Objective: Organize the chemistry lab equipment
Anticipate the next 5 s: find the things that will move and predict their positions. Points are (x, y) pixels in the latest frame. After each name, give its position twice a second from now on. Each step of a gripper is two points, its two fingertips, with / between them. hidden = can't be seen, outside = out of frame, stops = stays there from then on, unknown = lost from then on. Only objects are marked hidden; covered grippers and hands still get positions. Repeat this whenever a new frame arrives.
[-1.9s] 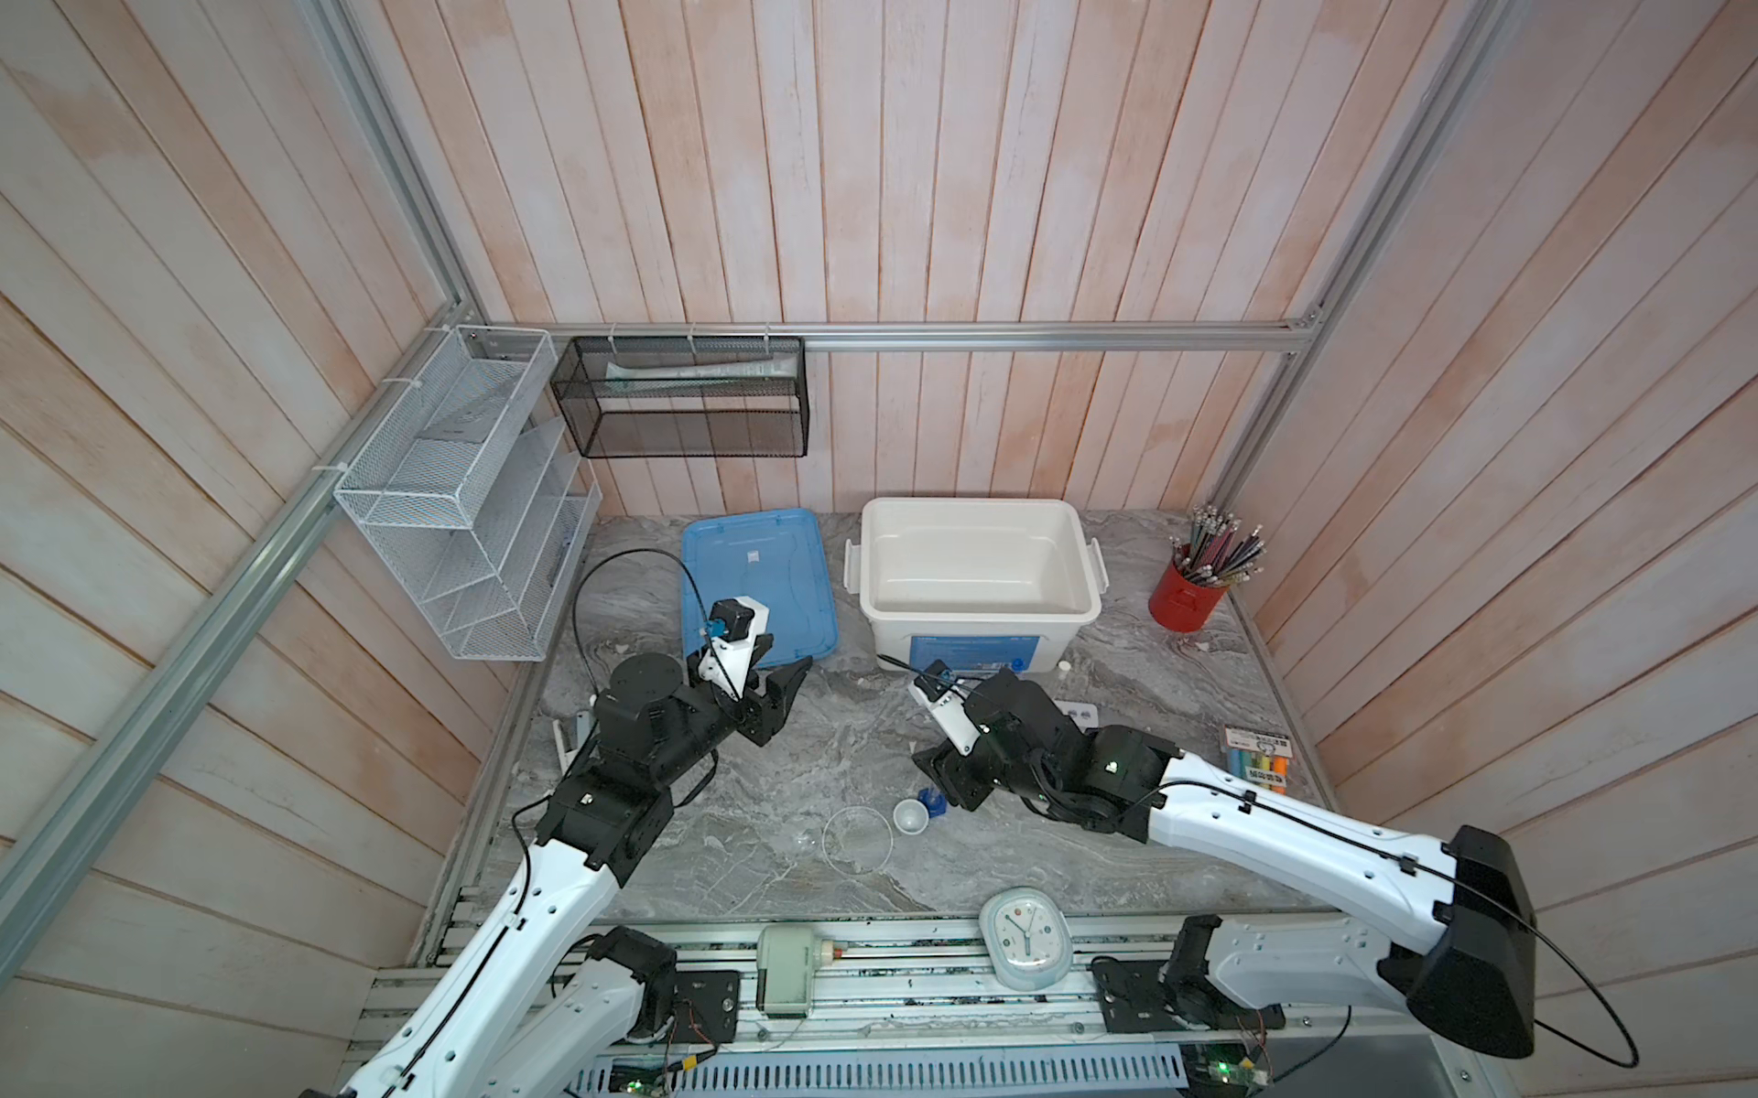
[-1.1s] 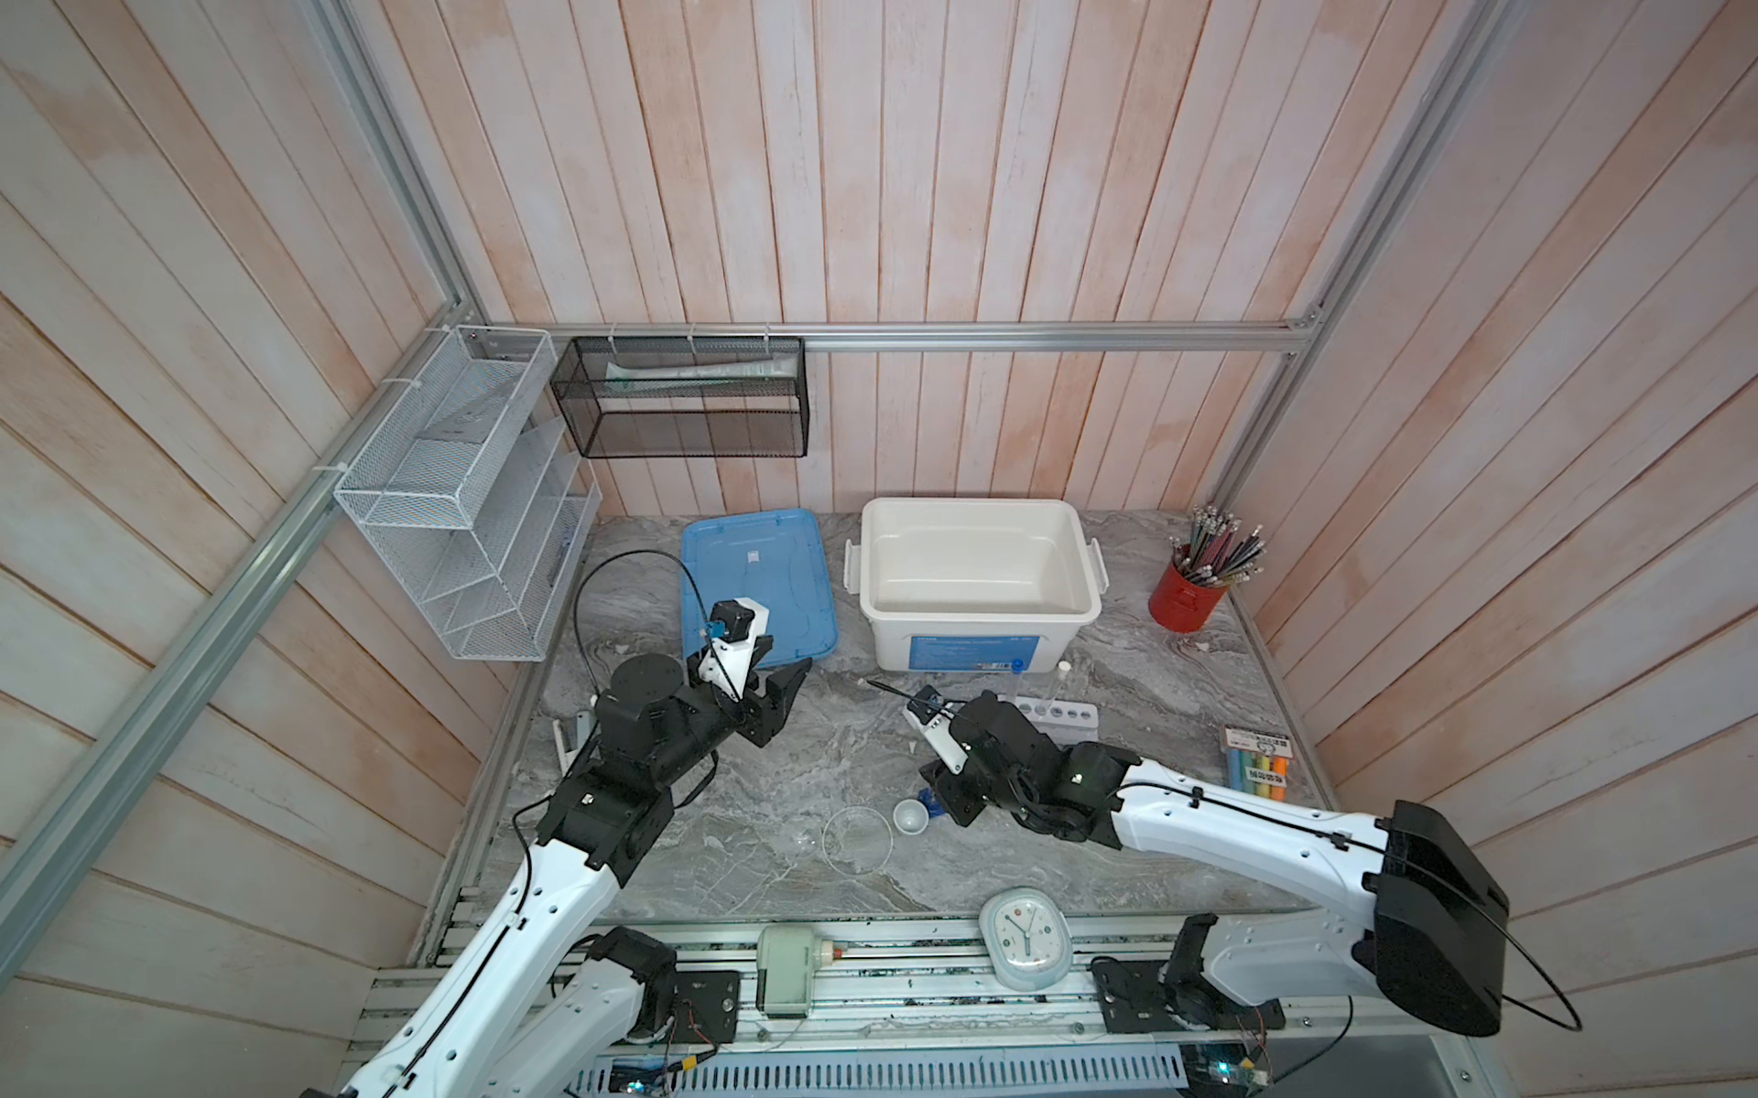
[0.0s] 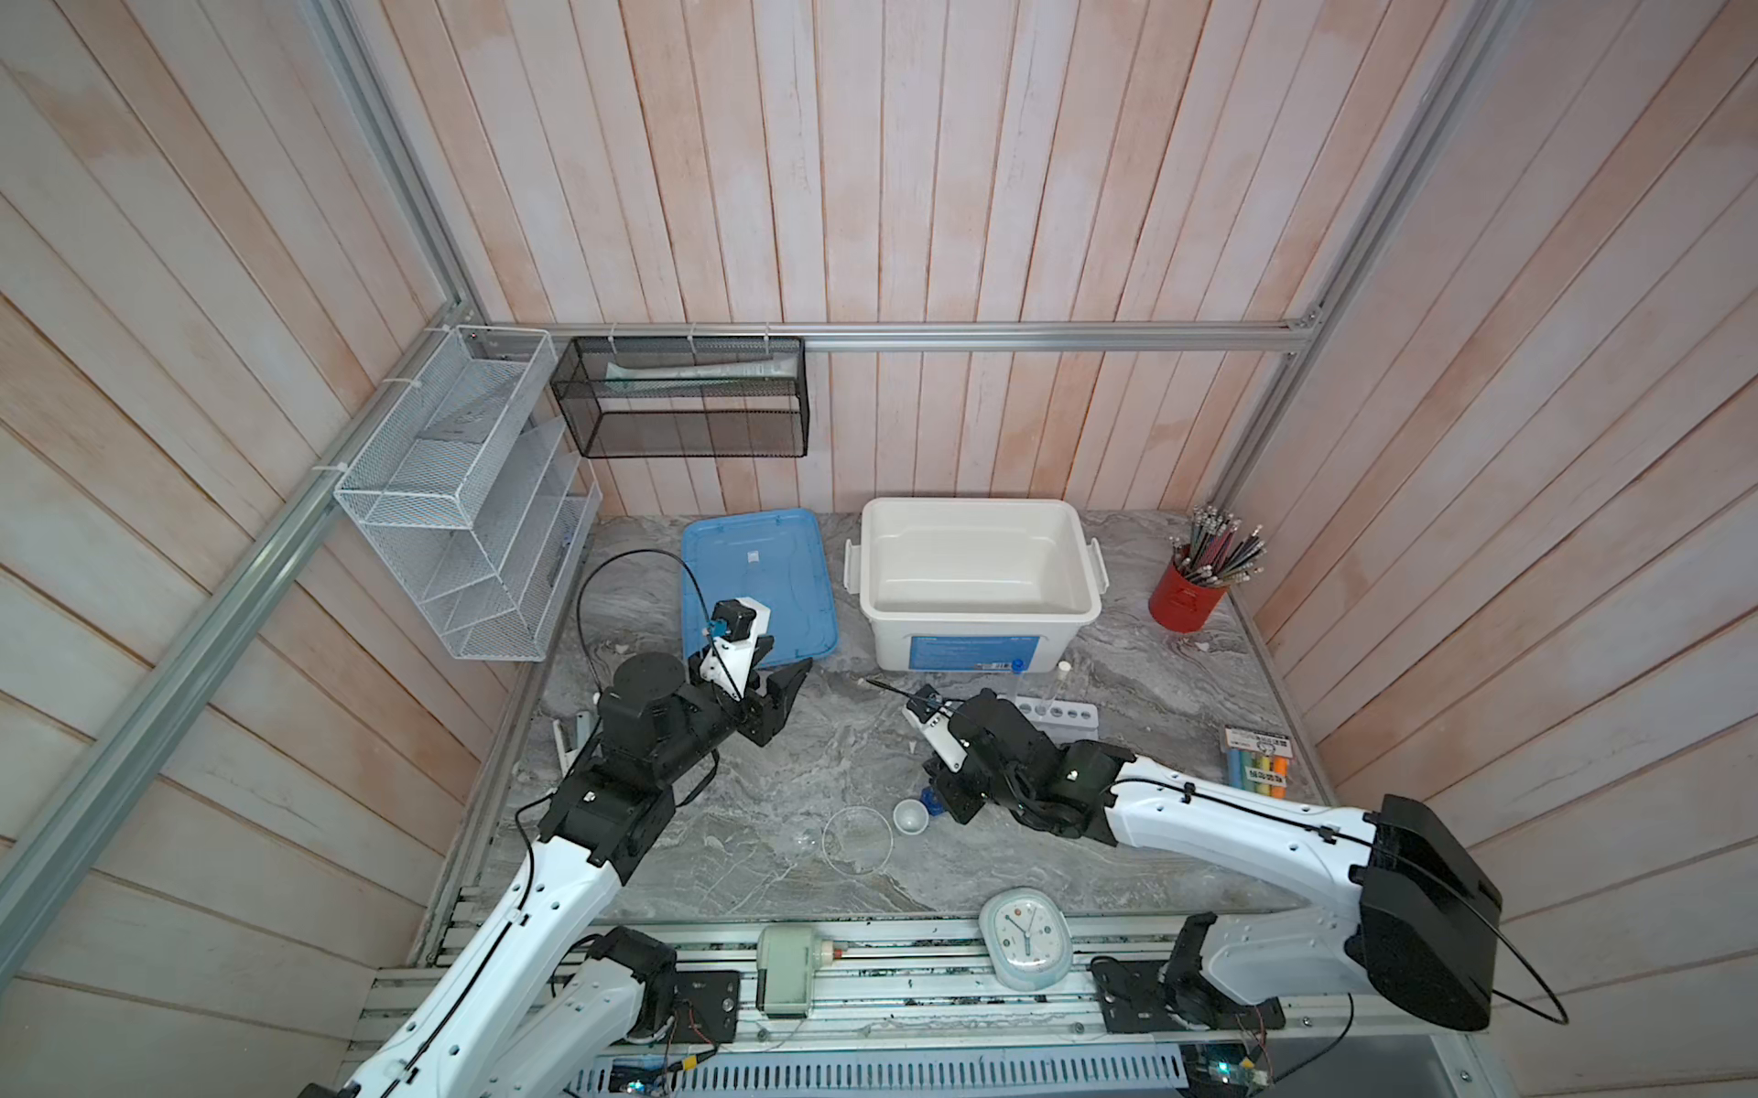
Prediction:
graduated cylinder with blue base: (934, 785) (928, 711) (953, 544) (923, 546) (901, 563) (897, 568) stops
robot's right gripper: (927, 765)/(936, 757) (927, 691)/(936, 682) (956, 524)/(966, 518) (915, 522)/(923, 517) (893, 539)/(900, 534) (889, 544)/(896, 539) (882, 555)/(889, 550) (880, 554)/(890, 547) (877, 556)/(892, 546) (877, 538)/(897, 525) (883, 521)/(904, 508)

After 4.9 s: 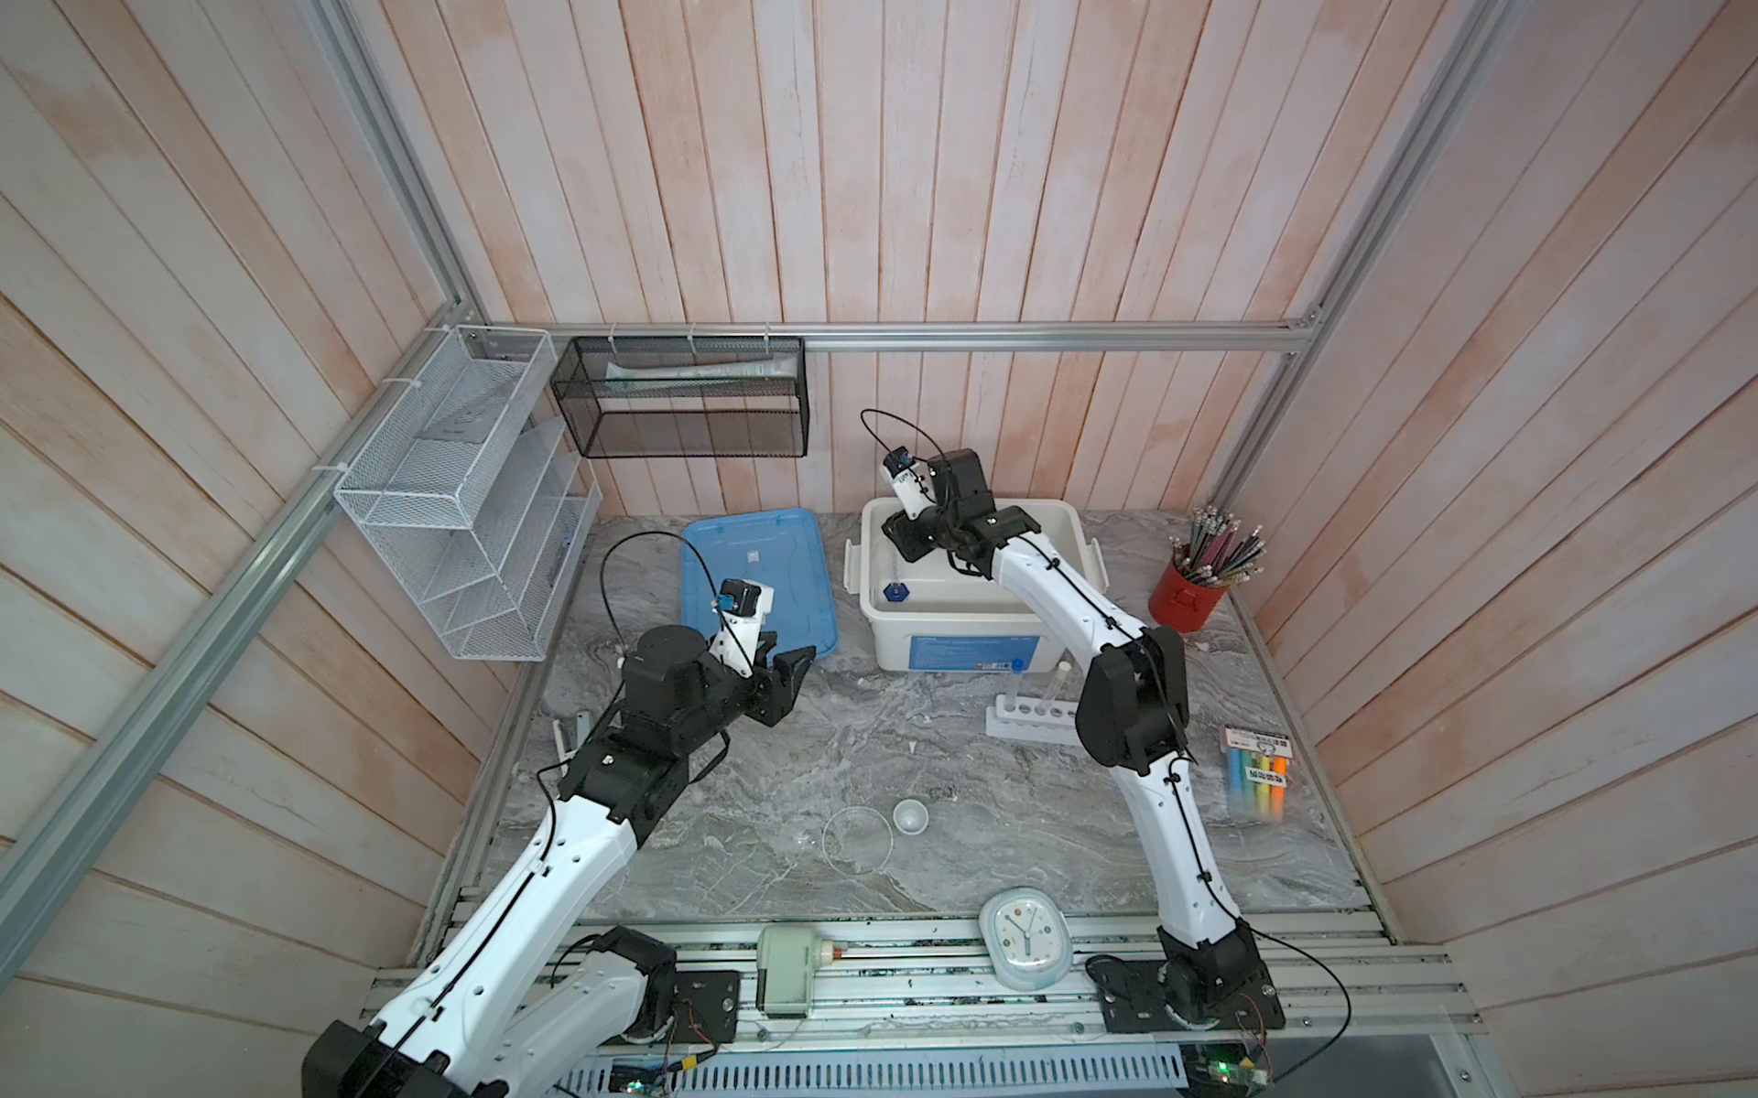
small white dish: (909, 815) (909, 815) (909, 815) (909, 815) (909, 815) (909, 815) (909, 815) (907, 792) (905, 770) (931, 677) (969, 574)
robot's right gripper: (882, 528)/(902, 516) (904, 474)/(929, 459) (910, 610)/(936, 591) (930, 768)/(951, 753) (920, 802)/(938, 790) (913, 812)/(930, 802) (913, 815)/(926, 807) (918, 816)/(923, 813) (912, 793)/(916, 790) (942, 665)/(946, 662) (981, 555)/(985, 553)

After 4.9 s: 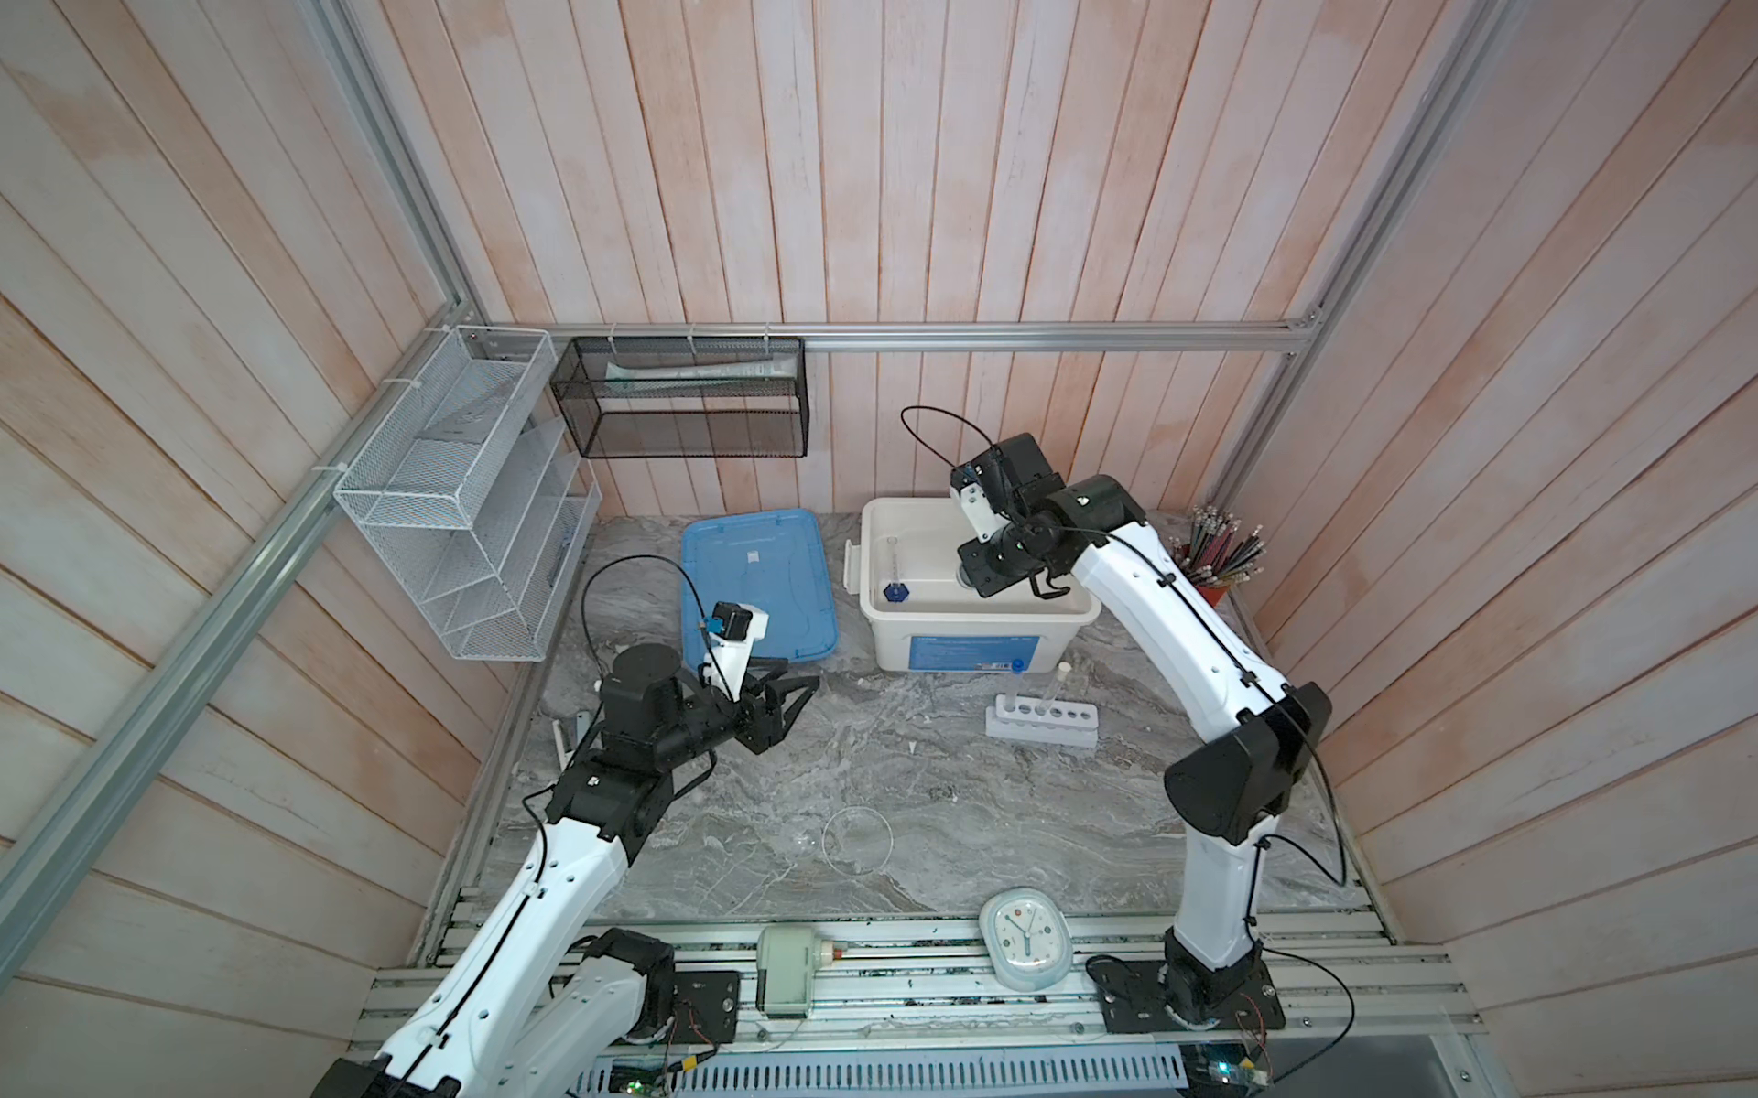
robot's left gripper: (789, 664)/(817, 681) (786, 670)/(816, 685) (790, 673)/(818, 687) (789, 673)/(818, 686) (787, 670)/(816, 684) (788, 672)/(817, 685) (788, 672)/(817, 684) (787, 672)/(817, 684) (786, 670)/(815, 682) (784, 668)/(813, 681) (745, 645)/(779, 658)
robot's right gripper: (981, 569)/(986, 566) (973, 549)/(977, 548) (975, 569)/(979, 567) (980, 579)/(984, 578) (979, 581)/(983, 580) (975, 590)/(978, 588) (972, 596)/(977, 593) (970, 595)/(979, 592) (968, 589)/(982, 583) (972, 556)/(989, 550) (956, 512)/(977, 502)

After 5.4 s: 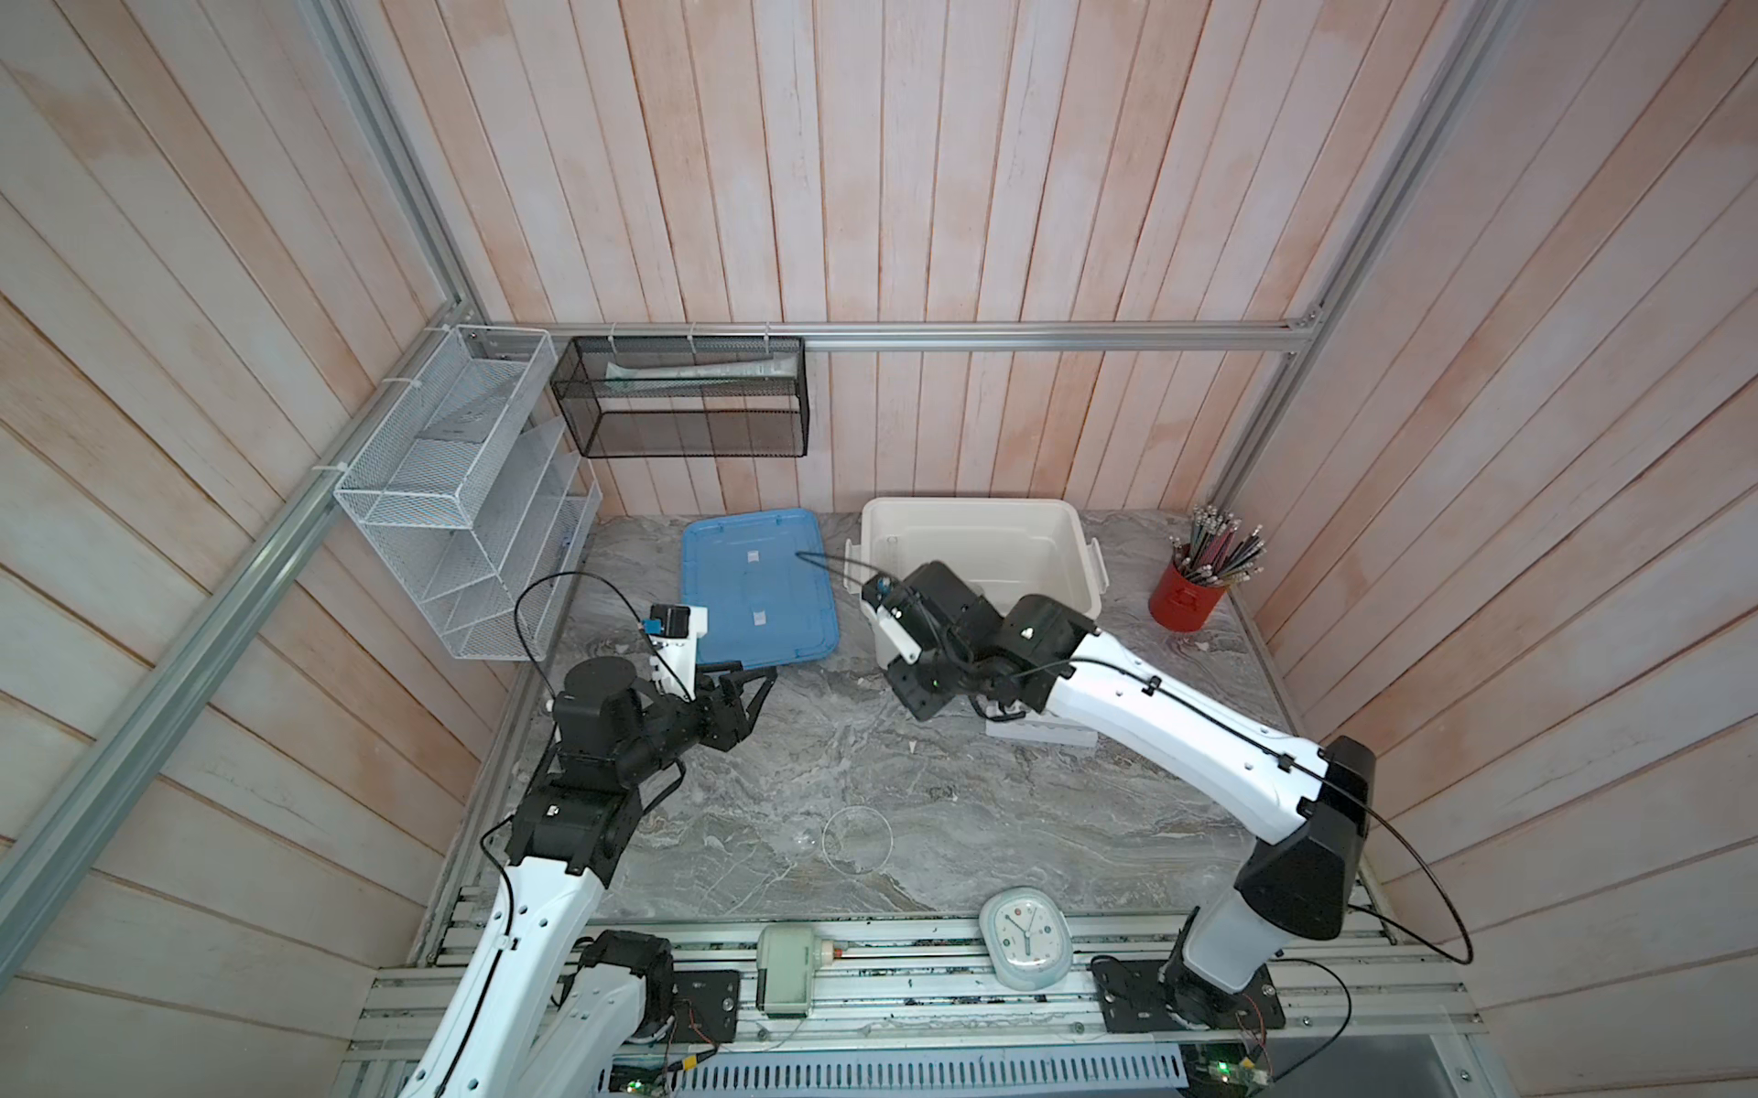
clear petri dish: (860, 837) (860, 837) (860, 837) (860, 837) (862, 730) (952, 611) (995, 558) (1003, 562) stops
robot's left gripper: (743, 666)/(774, 672) (735, 701)/(766, 700) (730, 700)/(762, 699) (731, 701)/(762, 699) (737, 694)/(767, 693) (737, 660)/(769, 663) (745, 649)/(777, 654) (748, 648)/(781, 653) (748, 648)/(781, 654) (741, 656)/(774, 662) (737, 665)/(770, 673)
robot's right gripper: (900, 678)/(918, 663) (891, 801)/(910, 790) (875, 830)/(892, 821) (885, 826)/(886, 825) (892, 721)/(894, 720) (1002, 583)/(1004, 582) (1024, 552)/(1026, 552) (1034, 563)/(1036, 563) stops

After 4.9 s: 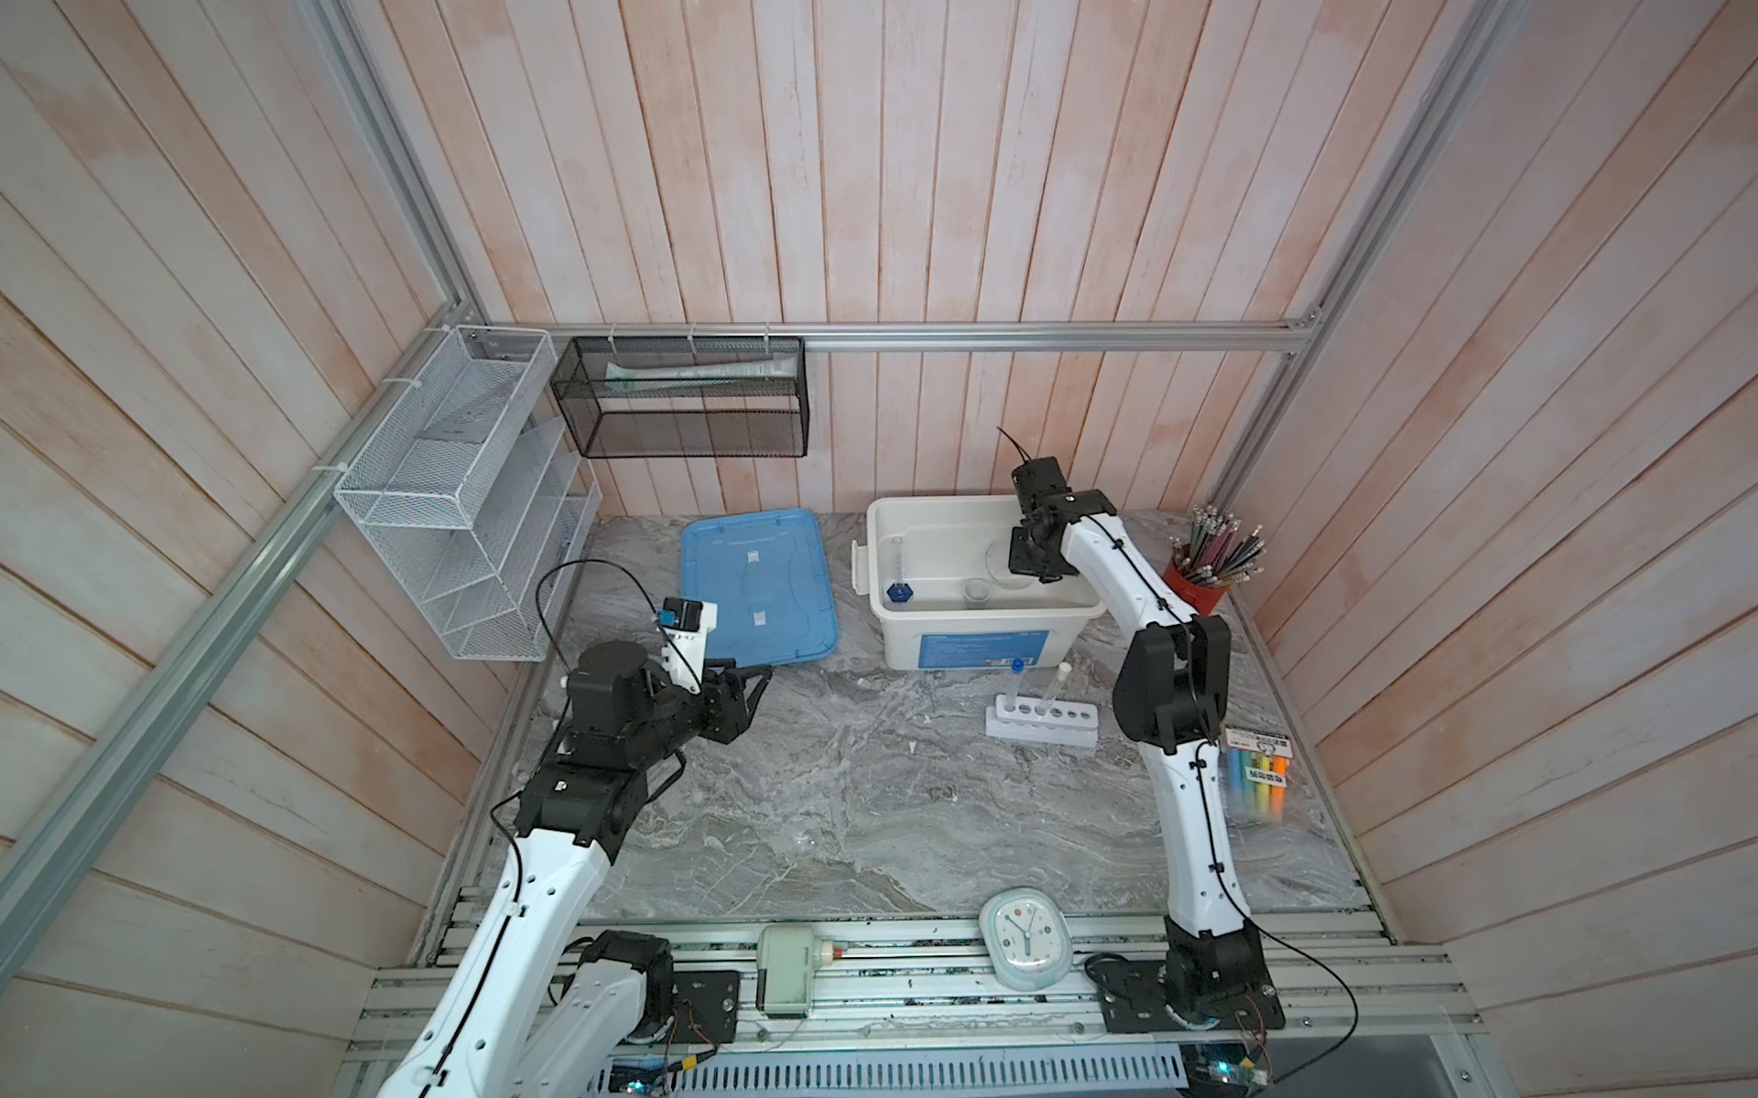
robot's left gripper: (737, 664)/(770, 671) (735, 670)/(769, 678) (735, 672)/(769, 680) (737, 673)/(770, 681) (737, 677)/(770, 684) (737, 677)/(770, 685) (732, 670)/(765, 676) (685, 659)/(717, 655) (650, 655)/(682, 646) stops
robot's right gripper: (1039, 566)/(1041, 566) (1040, 585)/(1042, 585) (1044, 592)/(1047, 592) (1042, 583)/(1049, 584) (1036, 585)/(1047, 587) (1035, 579)/(1051, 581) (1052, 512)/(1071, 513) (897, 593)/(918, 584) (818, 786)/(840, 766) (805, 822)/(828, 802) (806, 829)/(816, 820)

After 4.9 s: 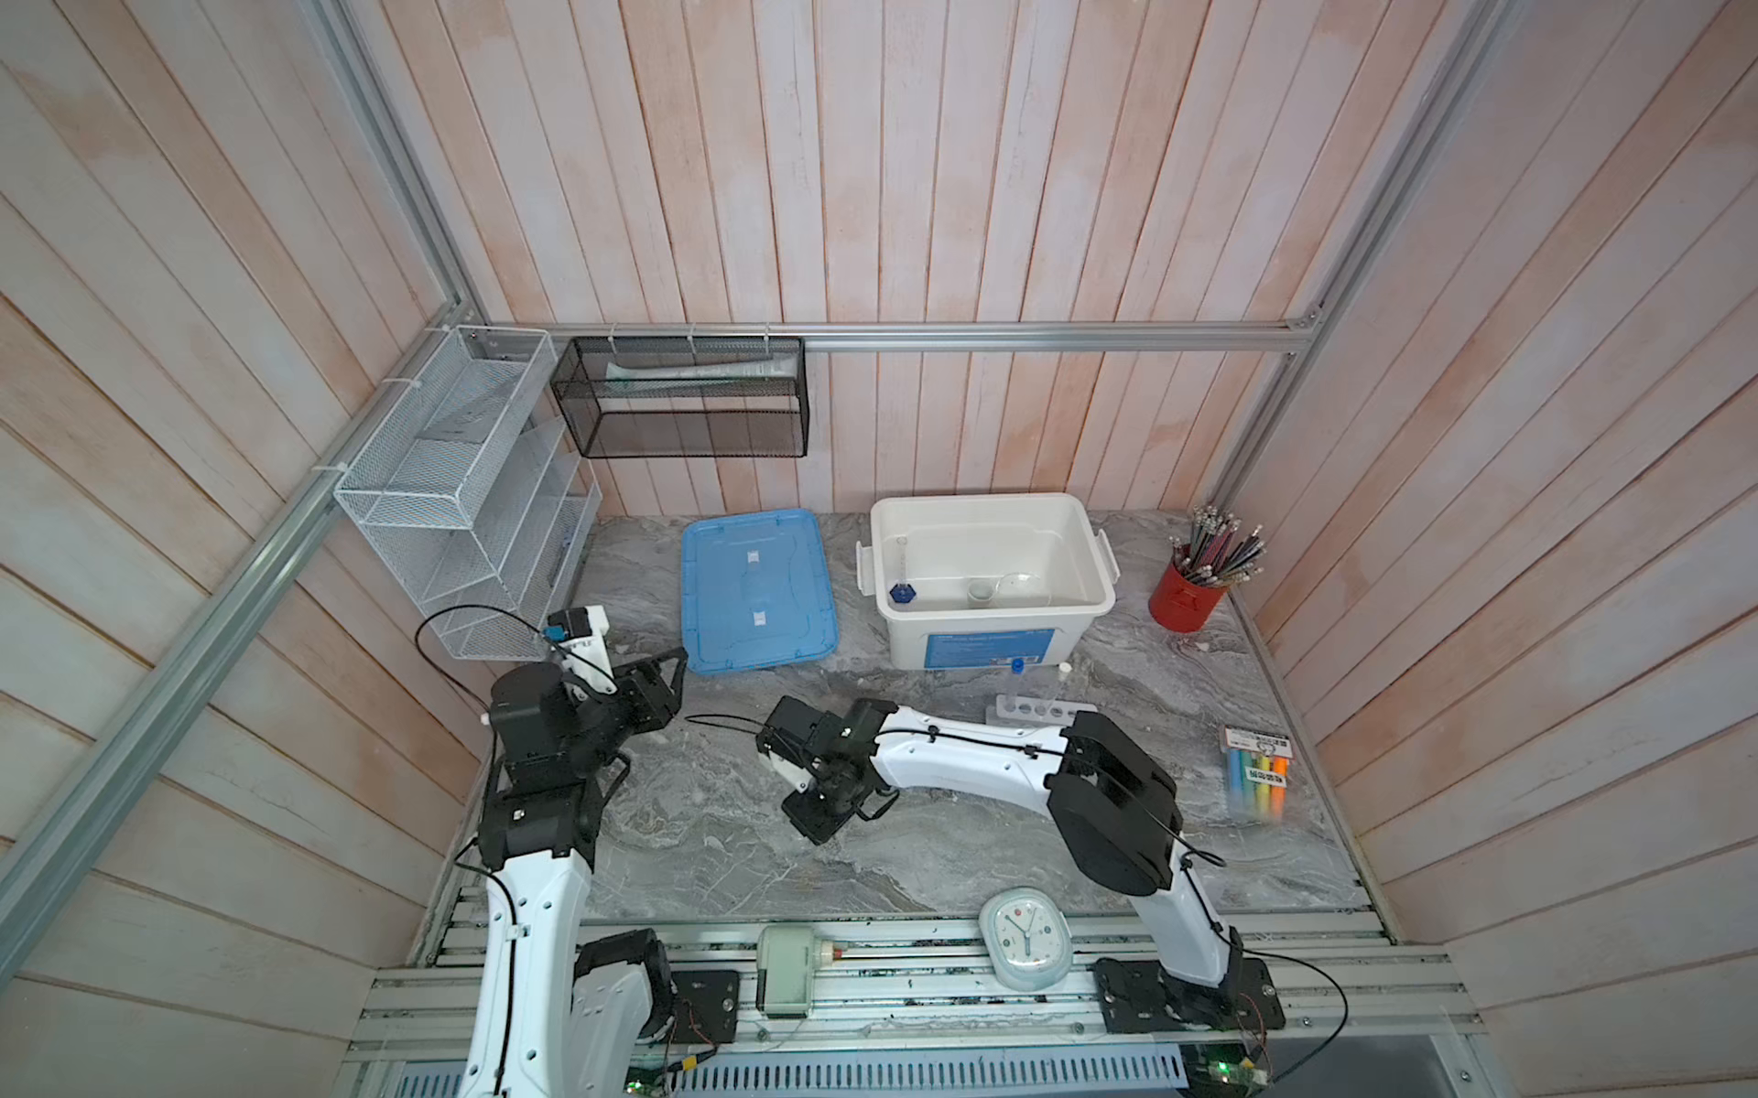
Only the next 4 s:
robot's left gripper: (652, 662)/(683, 653) (653, 661)/(685, 653) (668, 655)/(700, 651) (705, 655)/(739, 655) (710, 651)/(745, 652) stops
robot's right gripper: (805, 831)/(818, 818) (817, 814)/(817, 813) (878, 617)/(879, 616) (941, 531)/(942, 530) (935, 571)/(937, 571) (931, 596)/(933, 595) stops

